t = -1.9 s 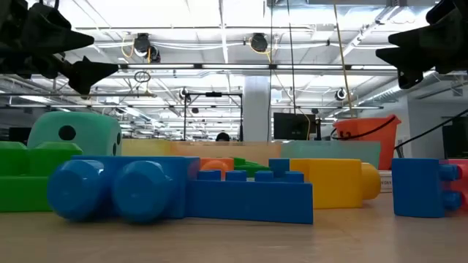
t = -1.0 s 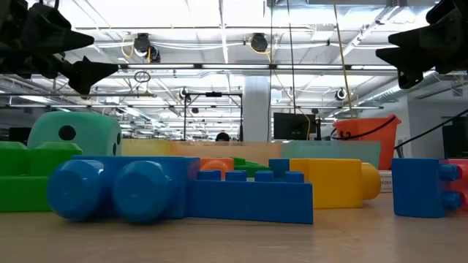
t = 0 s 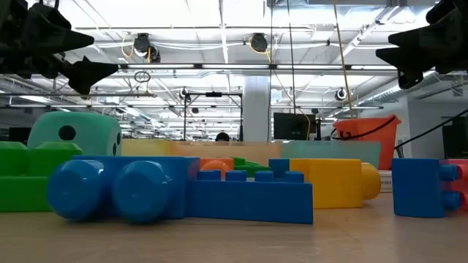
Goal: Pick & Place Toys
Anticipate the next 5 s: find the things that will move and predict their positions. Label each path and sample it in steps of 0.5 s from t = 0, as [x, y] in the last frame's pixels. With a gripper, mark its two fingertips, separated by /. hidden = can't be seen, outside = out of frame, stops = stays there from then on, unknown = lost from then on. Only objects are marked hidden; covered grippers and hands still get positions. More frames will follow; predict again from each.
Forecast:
robot's right gripper: [389, 74]/[379, 81] [389, 74]/[379, 81] [388, 39]/[378, 49] [388, 36]/[379, 43] [389, 25]/[375, 43] outside/[372, 33] [466, 176]/[387, 162] outside/[397, 190] [413, 144]/[382, 147] [333, 104]/[330, 108] [377, 165]/[359, 167]

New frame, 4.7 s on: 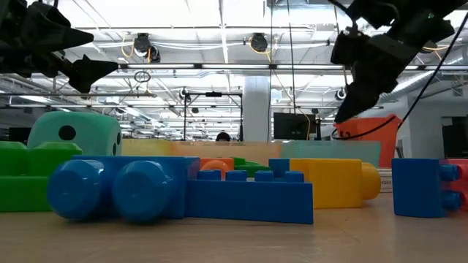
patterned playing card box: hidden hidden hidden hidden hidden [434, 162] [437, 161] [426, 141] [345, 97] [307, 122] hidden
robot's right gripper: [339, 124]/[337, 130] [404, 179]/[378, 180] outside/[440, 160] outside/[435, 163] [450, 187]/[432, 176] [447, 195]/[432, 184] [462, 185]/[450, 180] [439, 163]/[437, 163] [308, 87]/[308, 88] [304, 141]/[306, 142] [306, 159]/[310, 159]

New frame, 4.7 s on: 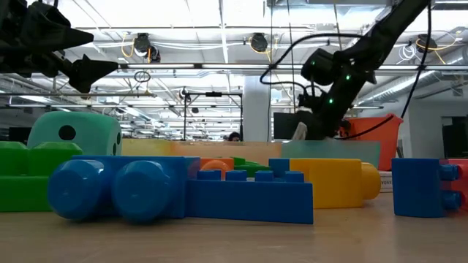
white lettered card box: [363, 181] [363, 181] [363, 181] [363, 181] [363, 181] [363, 181] [363, 181] [363, 181] [341, 117] [316, 84] [302, 107]
robot's right gripper: [307, 155]/[309, 155] [301, 156]/[307, 154] [305, 136]/[312, 131] [286, 99]/[291, 99] [294, 17]/[280, 39] [337, 93]/[300, 105] [375, 210]/[327, 193] [366, 207]/[332, 197] [358, 106]/[328, 115] [299, 86]/[306, 92] [301, 133]/[314, 134]

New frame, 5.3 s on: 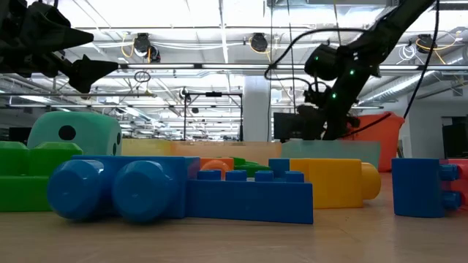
white card box: hidden hidden hidden hidden hidden hidden hidden hidden [401, 176] [400, 175] [373, 148]
robot's right gripper: [307, 151]/[321, 151] [302, 158]/[318, 156] [297, 146]/[313, 145] [291, 82]/[292, 98] [296, 154]/[295, 153] [357, 179]/[357, 178] [386, 145]/[383, 145] [393, 170]/[367, 164] [402, 195]/[373, 187] [396, 190]/[375, 185] [372, 155]/[360, 160]

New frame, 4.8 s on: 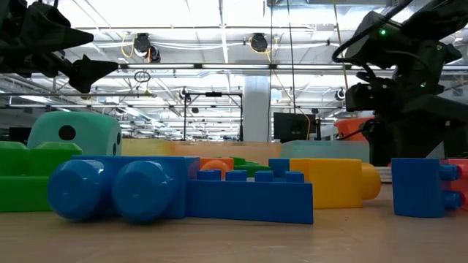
white card box: [399, 175] [334, 109] [311, 107] [309, 115] hidden hidden hidden hidden hidden hidden hidden
robot's left gripper: [118, 64]/[92, 37] [118, 64]/[92, 37] [118, 64]/[92, 37] [118, 64]/[92, 36] [118, 64]/[92, 36] [118, 64]/[92, 36] [118, 64]/[92, 36] [118, 64]/[92, 36] [118, 64]/[92, 37] [118, 64]/[92, 36] [118, 45]/[94, 18]
robot's right gripper: [392, 183]/[375, 182] [331, 111]/[324, 121] [302, 109]/[310, 114] [306, 133]/[317, 133] [308, 157]/[319, 155] [304, 152]/[317, 150] [316, 85]/[320, 92] [368, 52]/[361, 59] [376, 54]/[376, 54] [378, 41]/[378, 41] [392, 36]/[392, 36]

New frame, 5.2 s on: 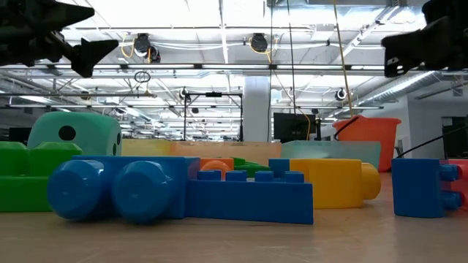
large green die: [75, 151] [75, 151] [75, 151] [75, 151] [75, 151] [76, 151] [77, 152] [80, 153] [85, 142] [108, 105] [124, 88]
robot's left gripper: [118, 41]/[93, 10] [118, 43]/[93, 8] [121, 51]/[105, 14] [130, 52]/[116, 21] [113, 57]/[100, 48] [83, 99]/[77, 119] [83, 123]/[68, 156] [89, 136]/[79, 157] [81, 122]/[79, 135] [94, 79]/[98, 83] [123, 75]/[128, 80]

